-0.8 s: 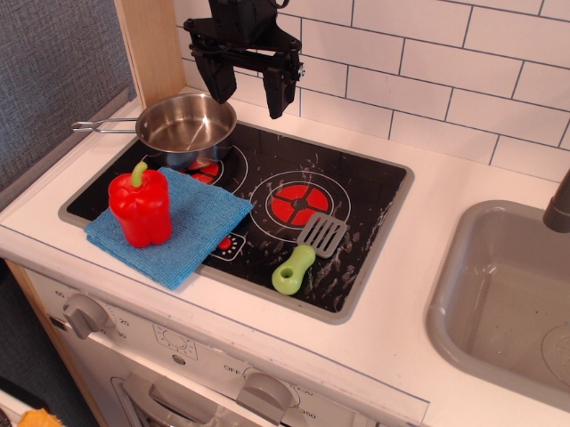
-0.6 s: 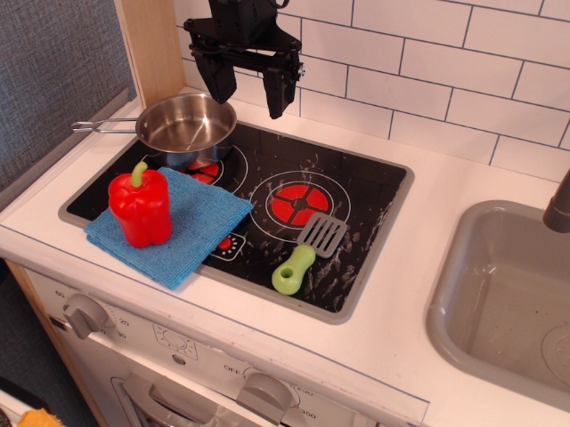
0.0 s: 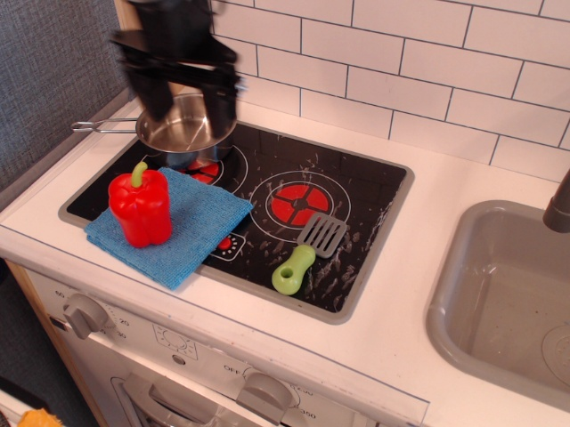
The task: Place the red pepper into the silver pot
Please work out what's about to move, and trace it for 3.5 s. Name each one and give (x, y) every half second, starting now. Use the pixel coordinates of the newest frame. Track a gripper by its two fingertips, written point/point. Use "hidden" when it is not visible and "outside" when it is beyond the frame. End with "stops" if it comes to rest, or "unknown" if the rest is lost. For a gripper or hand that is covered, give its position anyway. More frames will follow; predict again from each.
red bell pepper: (141, 206) (141, 207) (142, 207) (148, 188) (152, 101) (161, 110) (165, 115) (163, 116)
black robot gripper: (159, 119)/(222, 136) (90, 164)/(151, 183) (106, 190)/(152, 202) (124, 168)/(144, 174) (132, 82)/(146, 85) (132, 86)/(155, 89) (137, 84)/(173, 89) (149, 70)/(204, 81)

